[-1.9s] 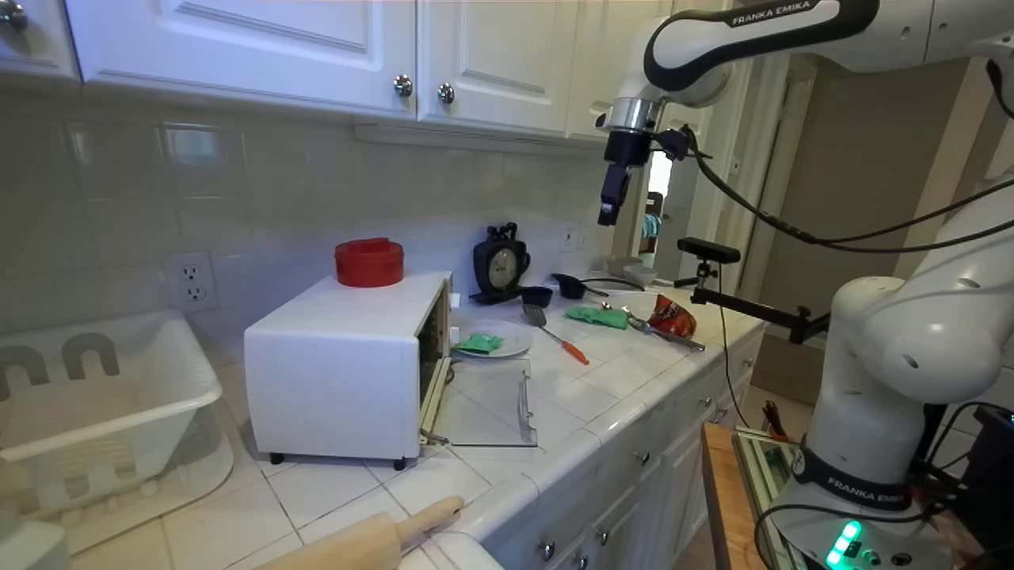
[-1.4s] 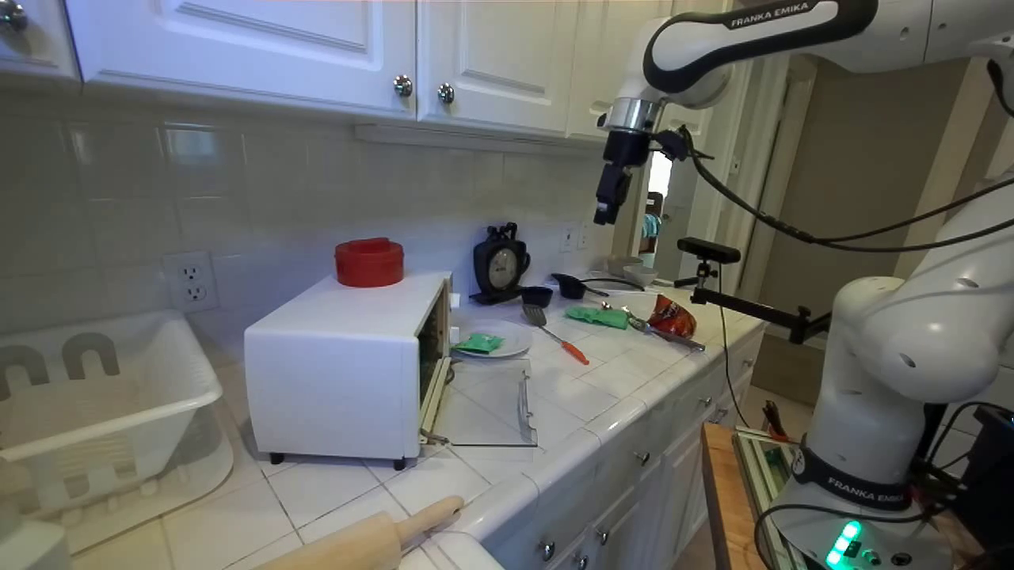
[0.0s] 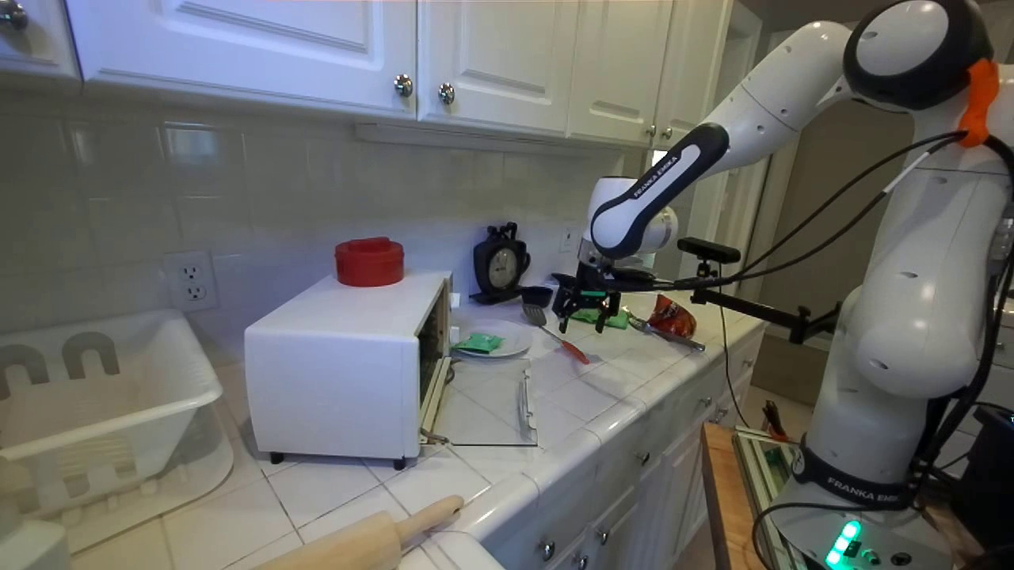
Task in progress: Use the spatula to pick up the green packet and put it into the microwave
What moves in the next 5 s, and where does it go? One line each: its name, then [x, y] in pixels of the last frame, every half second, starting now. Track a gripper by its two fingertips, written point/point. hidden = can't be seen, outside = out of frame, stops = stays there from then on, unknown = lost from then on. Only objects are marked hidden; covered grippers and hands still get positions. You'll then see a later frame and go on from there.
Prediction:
gripper: [597, 331]/[564, 331] [597, 332]/[563, 333] [599, 338]/[566, 339] [598, 342]/[565, 344] [587, 348]/[563, 349] [584, 352]/[562, 353] [579, 353]/[571, 353] [580, 350]/[573, 351] [589, 330]/[584, 334] stops

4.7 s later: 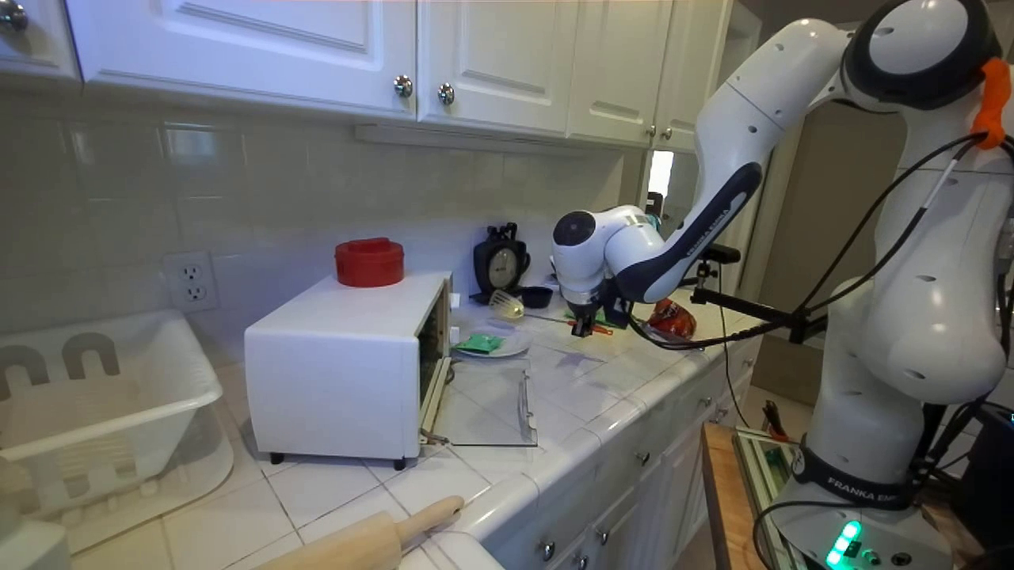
spatula with orange handle: [547, 317] [550, 323] [547, 325] [544, 327] [540, 329] [537, 332] [533, 334] [531, 337] [532, 342] stops

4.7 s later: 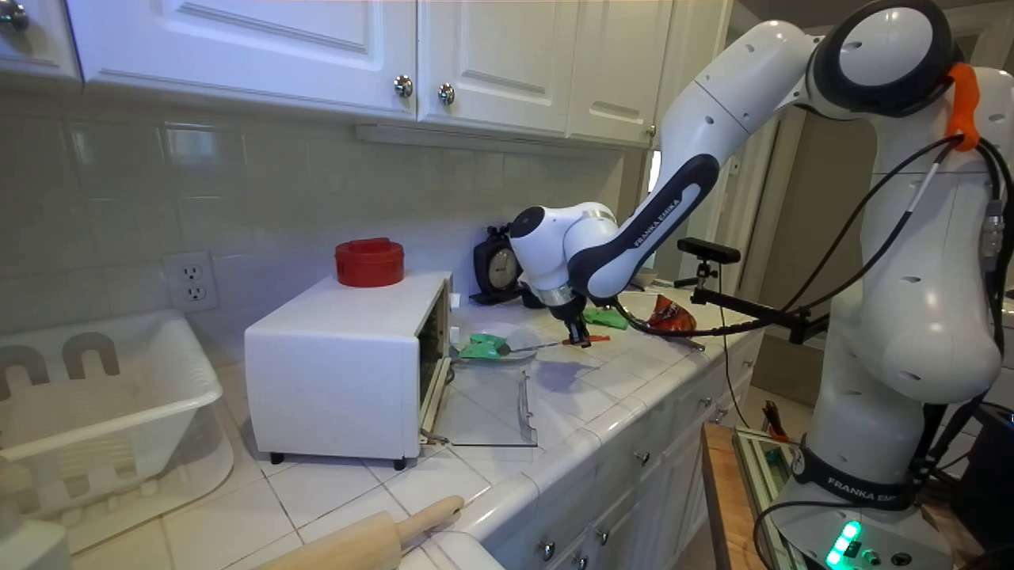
spatula with orange handle: [534, 347] [537, 349] [540, 351] [543, 353] [542, 347] [546, 348] [551, 349] [556, 350] stops
green packet: [482, 345] [483, 345] [484, 345] [485, 345] [496, 338] [502, 337] [508, 336] [513, 336] [514, 335] [515, 331] [517, 327]
gripper: [585, 337]/[586, 344] [592, 341]/[593, 347] [592, 345]/[594, 350] [591, 347]/[592, 352] [592, 343]/[593, 348] [589, 333]/[589, 338] [592, 336]/[592, 342] [607, 346]/[607, 351] stops

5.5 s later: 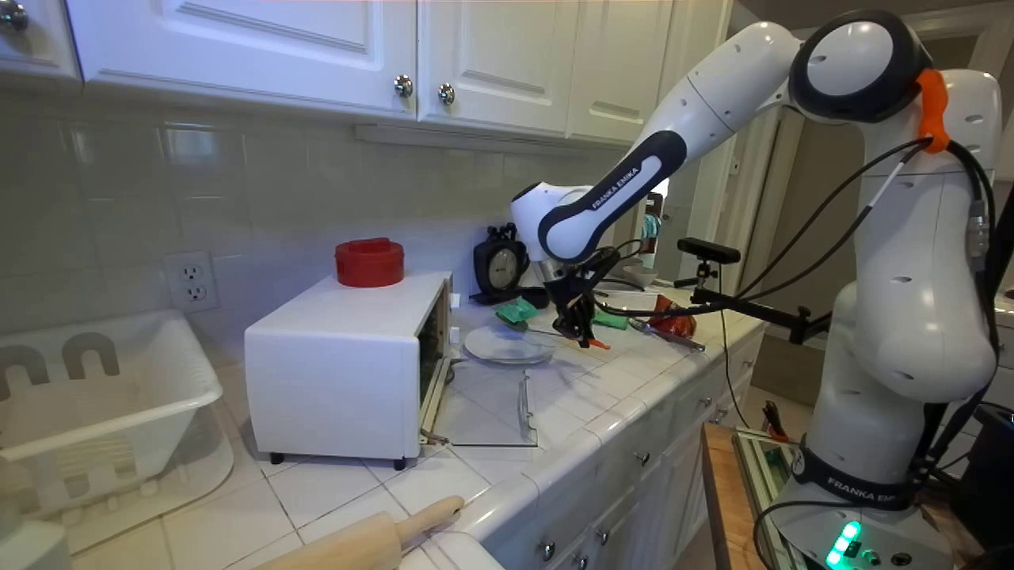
spatula with orange handle: [550, 332] [556, 330] [569, 332] [584, 334] [587, 332] [584, 330] [575, 326] [552, 322] [523, 326] [499, 336] [497, 337]
green packet: [517, 310] [528, 312] [543, 318] [552, 322] [549, 323] [540, 322] [528, 320] [507, 315] [477, 319] [455, 326] [452, 328]
gripper: [590, 340]/[586, 345] [596, 337]/[592, 343] [613, 336]/[610, 343] [633, 330]/[632, 337] [641, 329]/[641, 336] [641, 322]/[643, 329] [628, 315]/[630, 323] [607, 310]/[610, 318] [576, 314]/[578, 323] [553, 325]/[554, 333] [552, 324]/[554, 333]

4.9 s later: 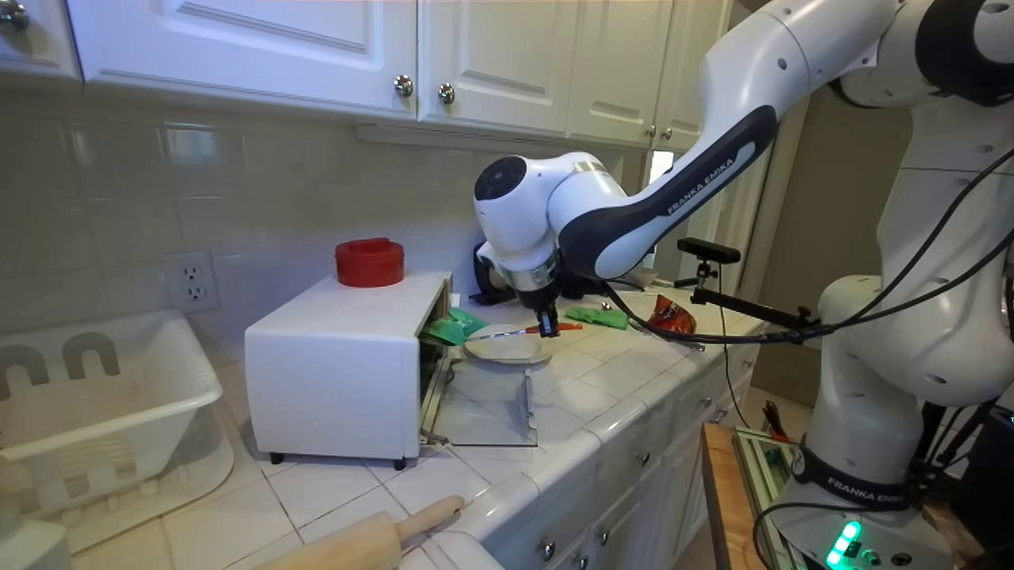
spatula with orange handle: [497, 336] [495, 340] [478, 342] [457, 341] [448, 344] [442, 348] [445, 347] [462, 339] [478, 332] [520, 325] [555, 319]
green packet: [453, 326] [450, 333] [434, 339] [417, 343] hidden hidden hidden hidden hidden hidden hidden
gripper: [552, 324]/[554, 333] [551, 327]/[552, 336] [529, 326]/[531, 335] [505, 318]/[508, 326] [491, 317]/[495, 323] [490, 326]/[494, 332] [487, 331]/[491, 336] [485, 331]/[490, 336] [521, 311]/[526, 316] [569, 301]/[574, 306] [607, 302]/[610, 307]

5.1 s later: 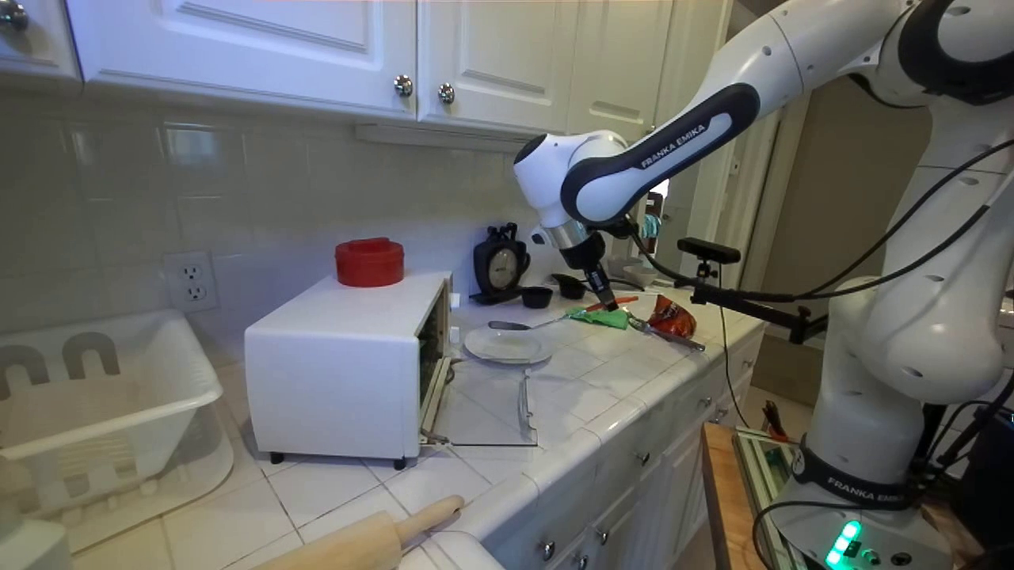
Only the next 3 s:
gripper: [610, 302]/[613, 308] [618, 311]/[616, 317] [604, 333]/[599, 339] [592, 342]/[584, 351] [583, 319]/[563, 339] [572, 300]/[551, 321] [589, 297]/[568, 315]

